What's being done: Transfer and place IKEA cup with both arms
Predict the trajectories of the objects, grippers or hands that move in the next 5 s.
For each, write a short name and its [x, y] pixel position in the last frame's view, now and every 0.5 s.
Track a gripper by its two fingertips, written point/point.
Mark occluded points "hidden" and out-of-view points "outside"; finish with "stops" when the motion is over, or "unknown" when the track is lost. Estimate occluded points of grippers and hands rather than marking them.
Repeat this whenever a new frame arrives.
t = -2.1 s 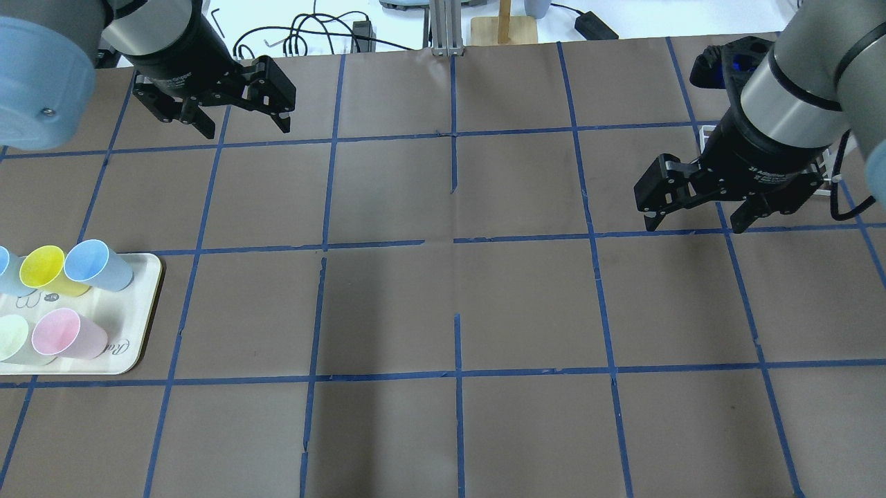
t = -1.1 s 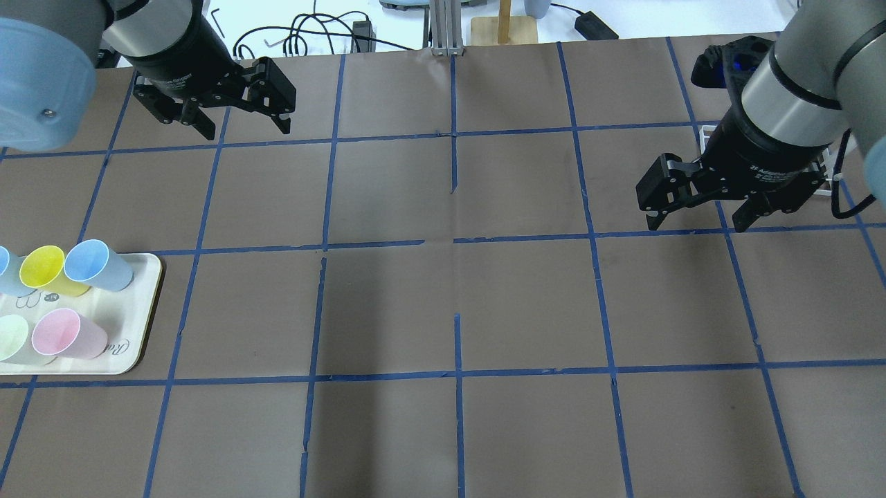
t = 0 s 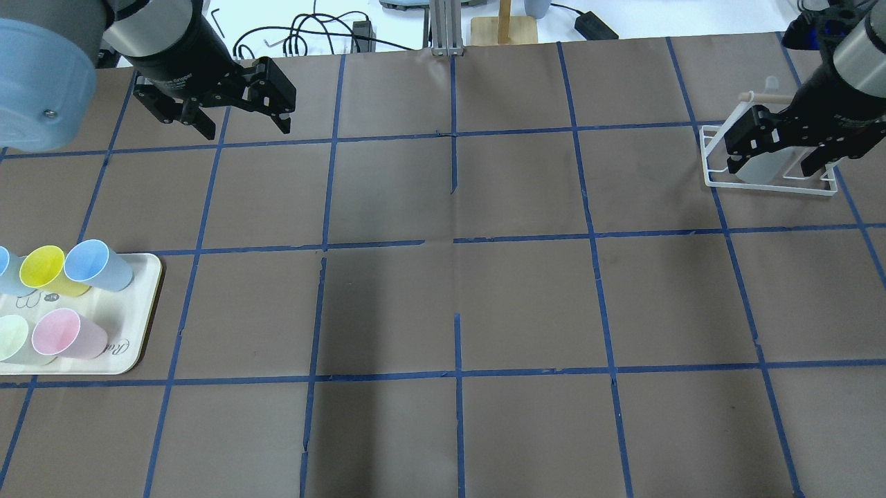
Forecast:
white plastic cup: [763, 156] [763, 156] [763, 156] [763, 156] [763, 156] [763, 156] [762, 156] [762, 156] [767, 152] [779, 137] [790, 122]
robot's right gripper: [735, 166]/[804, 168] [761, 153]/[824, 150] [767, 135]/[826, 131] [758, 140]/[813, 136] [753, 144]/[807, 140] [748, 144]/[800, 141] [747, 144]/[794, 141] [752, 143]/[789, 141] [758, 139]/[796, 136] [774, 119]/[813, 116] [797, 105]/[841, 102]

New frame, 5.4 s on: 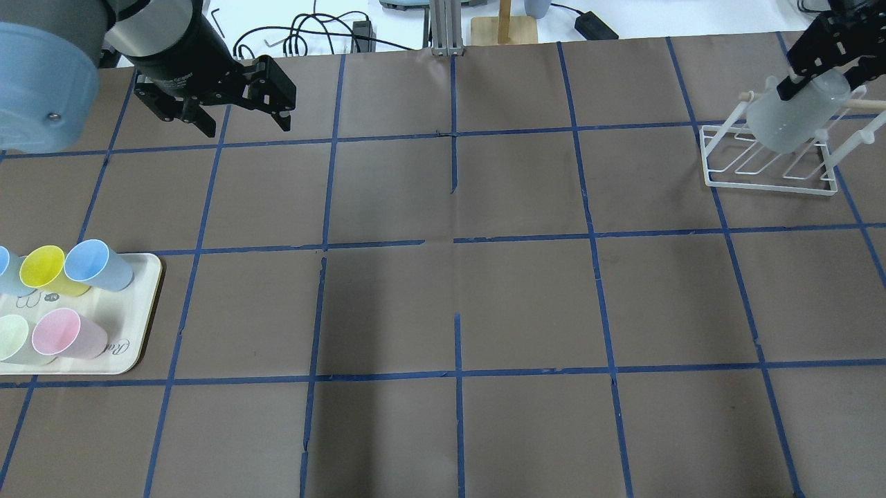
white plastic cup: [799, 111] [687, 96] [575, 82] [522, 90] [495, 74] [472, 62] [457, 58] stops
robot's left gripper: [216, 132]/[285, 125] [217, 135]/[282, 122] [302, 120]/[348, 76] [365, 57]/outside [392, 16]/outside [415, 55]/outside [436, 63]/outside [438, 57]/outside [442, 45]/outside [447, 35]/outside [446, 40]/outside
robot's right gripper: [781, 92]/[825, 94] [691, 51]/[723, 71] [575, 44]/[592, 77] [530, 62]/[536, 107] [503, 45]/[504, 101] [487, 27]/[487, 89] [469, 27]/[469, 90] stops

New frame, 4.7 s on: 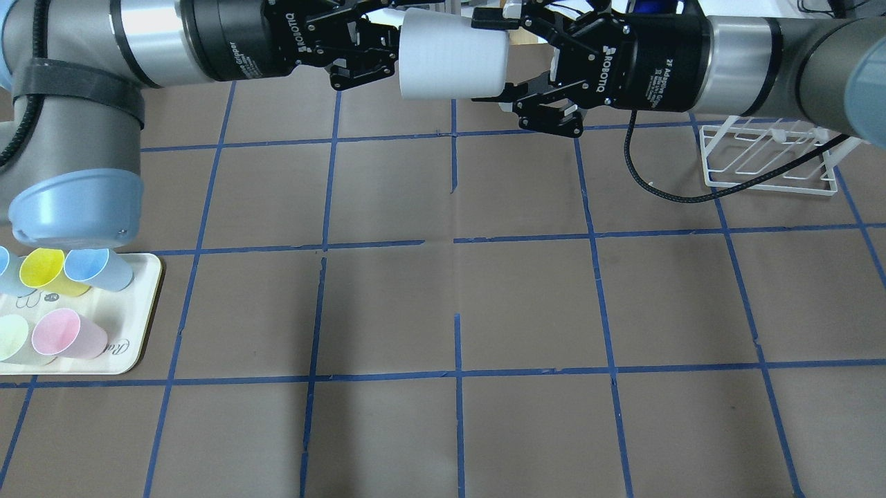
white plastic cup: [453, 55] [451, 56] [451, 57] [450, 60] [448, 60] [409, 85] [346, 128] [232, 164] [94, 200] [22, 221] hidden
robot's left gripper: [448, 32]/outside [444, 41]/outside [446, 35]/[450, 2] [450, 24]/[451, 17] [450, 20]/[450, 15] [434, 35]/[436, 31] [372, 89]/[374, 86] [258, 145]/[261, 144] [117, 176]/[120, 176] outside outside
robot's right gripper: [470, 26]/[470, 90] [469, 24]/[470, 89] [469, 23]/[469, 89] [471, 23]/[471, 94] [486, 10]/[486, 107] [535, 45]/[542, 129] [601, 101]/[626, 167] [663, 156]/[718, 196] [672, 178]/[746, 199] [654, 202]/[730, 213] [628, 217]/[703, 221]

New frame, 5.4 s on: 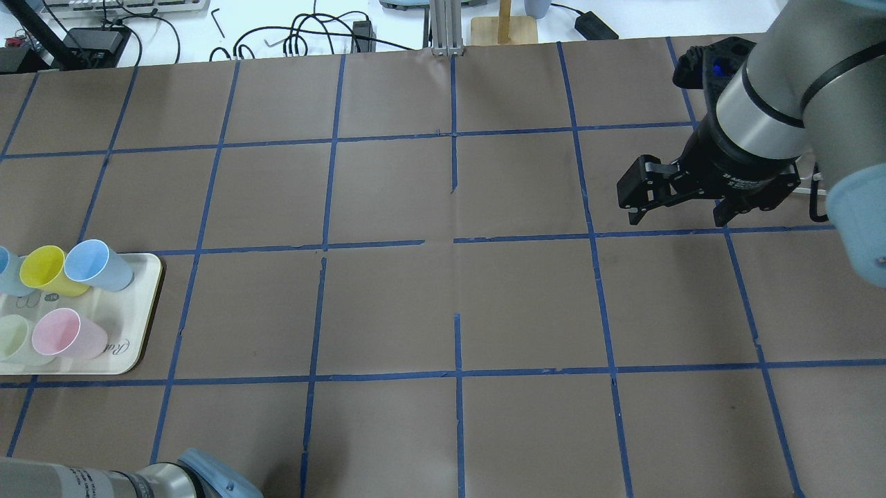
robot's left gripper: outside outside outside outside outside outside outside/[46, 233] [109, 194]/[168, 188] [192, 144]/[259, 135] [208, 142]/[277, 135] [199, 135]/[269, 129]

